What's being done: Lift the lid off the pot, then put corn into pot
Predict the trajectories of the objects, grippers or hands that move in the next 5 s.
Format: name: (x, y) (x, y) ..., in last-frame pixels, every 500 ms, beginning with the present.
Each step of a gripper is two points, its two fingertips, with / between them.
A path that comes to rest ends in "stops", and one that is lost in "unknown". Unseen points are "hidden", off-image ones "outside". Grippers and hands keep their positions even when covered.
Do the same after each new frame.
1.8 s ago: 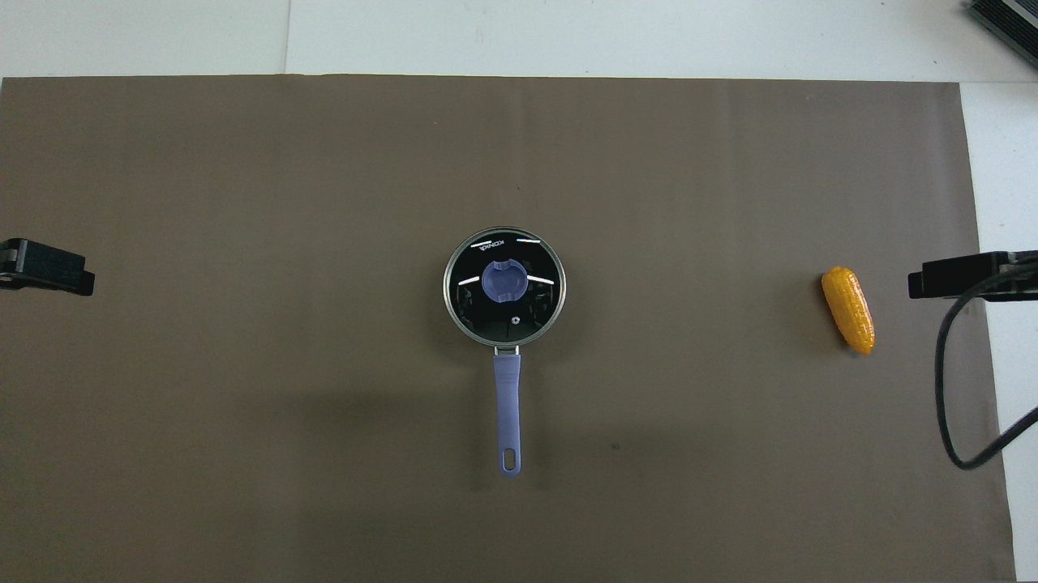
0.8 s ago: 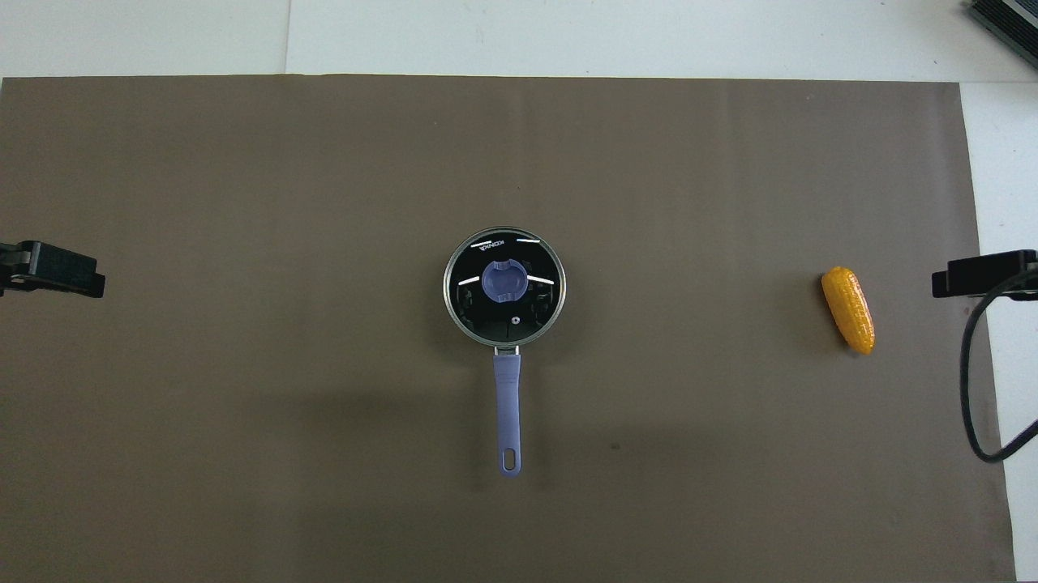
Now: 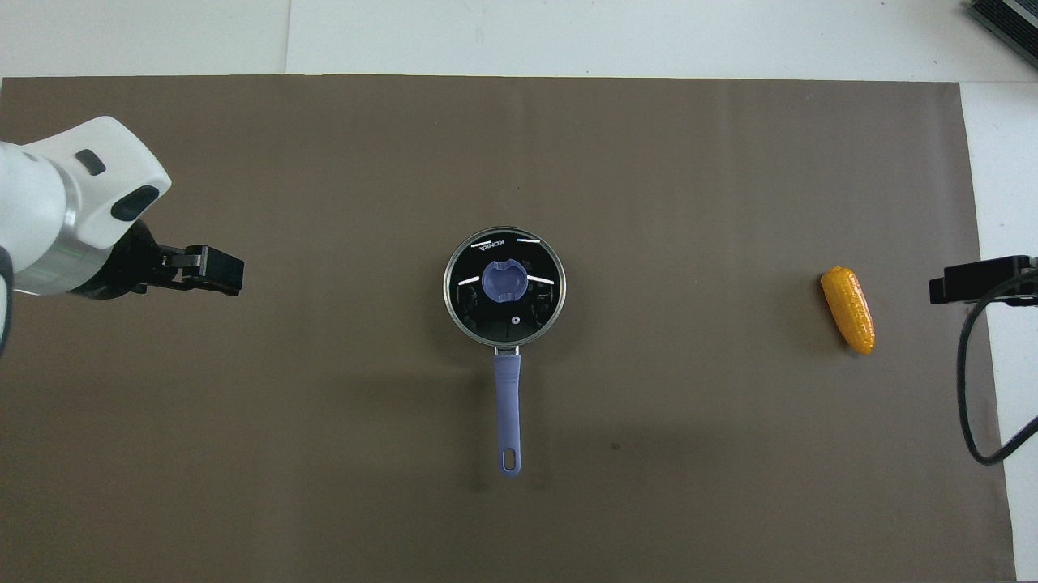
glass lid with blue knob: (504, 287) (504, 287) (504, 287) (504, 287) (504, 287) (504, 287) (504, 287) (504, 287) (503, 285) (497, 273) (433, 248)
yellow corn cob: (848, 309) (848, 309) (848, 309) (848, 309) (848, 309) (848, 309) (848, 309) (848, 309) (849, 307) (863, 287) (864, 259)
robot's left gripper: (230, 284)/(143, 282) (346, 278)/(266, 283) (446, 274)/(376, 288) (512, 274)/(447, 291) (521, 271)/(458, 288) (527, 275)/(466, 291) (531, 273)/(470, 290) (530, 280)/(483, 292) (527, 280)/(485, 291) (514, 268)/(485, 277) (459, 240)/(428, 249)
robot's right gripper: (1036, 294)/(939, 292) (1033, 294)/(936, 292) outside/(975, 277) (956, 271)/(882, 264) (940, 246)/(879, 260) (895, 273)/(843, 292) (877, 277)/(829, 302) (872, 282)/(825, 307) (856, 288)/(836, 298) (868, 270)/(847, 280) (887, 232)/(863, 241)

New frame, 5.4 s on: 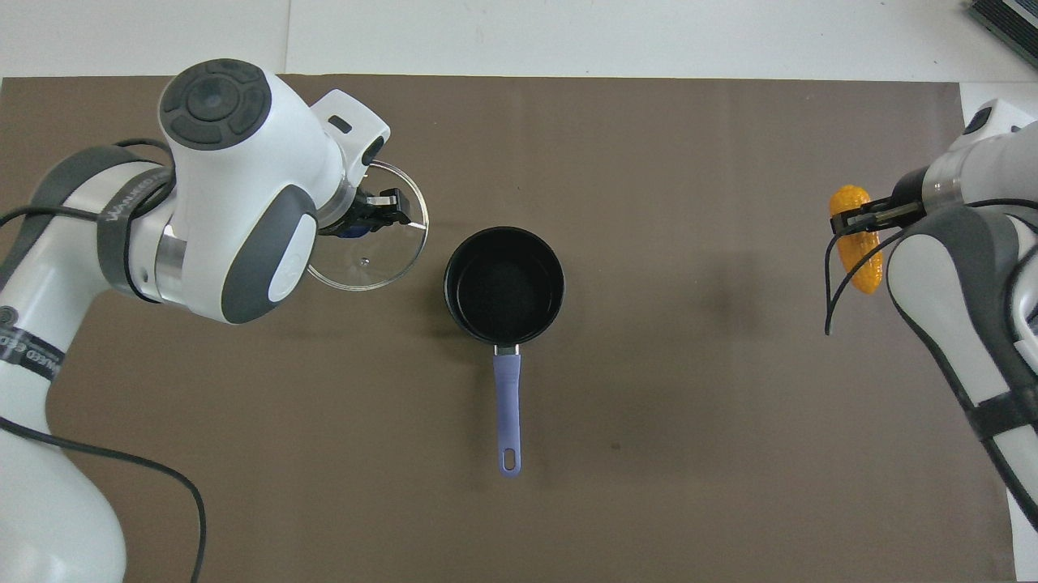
glass lid with blue knob: (363, 225) (317, 225) (199, 252) (189, 275) (195, 283) (209, 295) stops
yellow corn cob: (858, 238) (814, 235) (618, 271) (556, 274) (543, 280) (515, 294) (504, 292) stops
robot's left gripper: (377, 225)/(346, 229) (276, 231)/(245, 230) (210, 254)/(180, 250) (200, 282)/(172, 277) (209, 295)/(182, 290) (220, 291)/(164, 280) (195, 252)/(131, 243) (159, 225)/(84, 224) (105, 252)/(17, 252) (107, 259)/(17, 260) (127, 267)/(38, 264)
robot's right gripper: (864, 219)/(838, 226) (754, 217)/(727, 221) (632, 250)/(604, 251) (562, 256)/(535, 257) (539, 265)/(512, 266) (527, 276)/(502, 278) (513, 274)/(488, 276) (514, 275)/(488, 277) (533, 260)/(476, 263) (577, 211)/(516, 210) (666, 226)/(597, 226)

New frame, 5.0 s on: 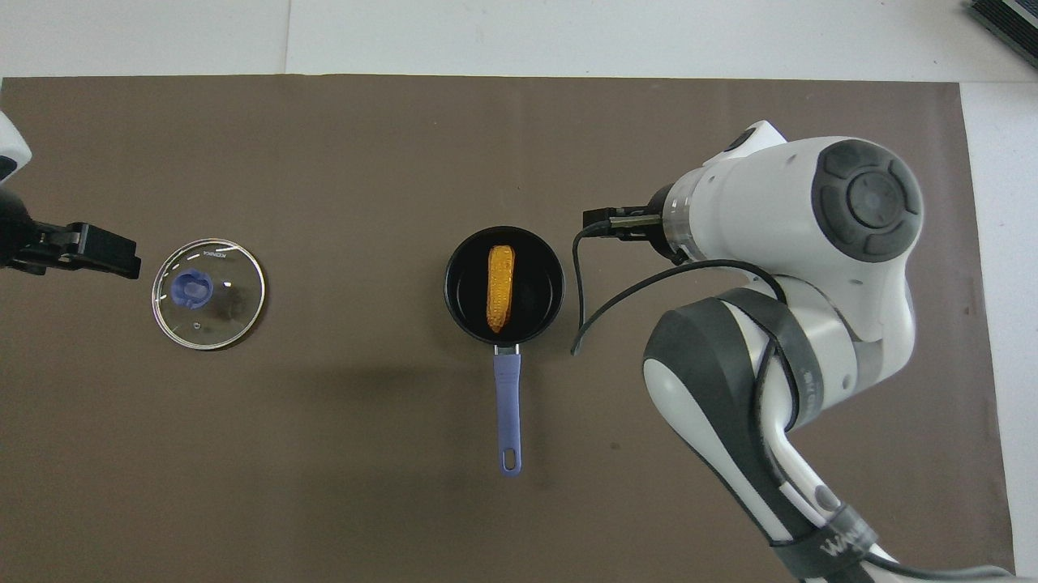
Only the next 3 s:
robot's left gripper: (130, 267)/(40, 264) (132, 273)/(41, 267) (128, 274)/(37, 267) (98, 272)/(6, 270) stops
robot's right gripper: (671, 227)/(601, 227) (806, 241)/(725, 231) (947, 261)/(858, 244) outside/(950, 268) (1029, 289)/(934, 289) (1000, 302)/(908, 304) (993, 301)/(902, 305)

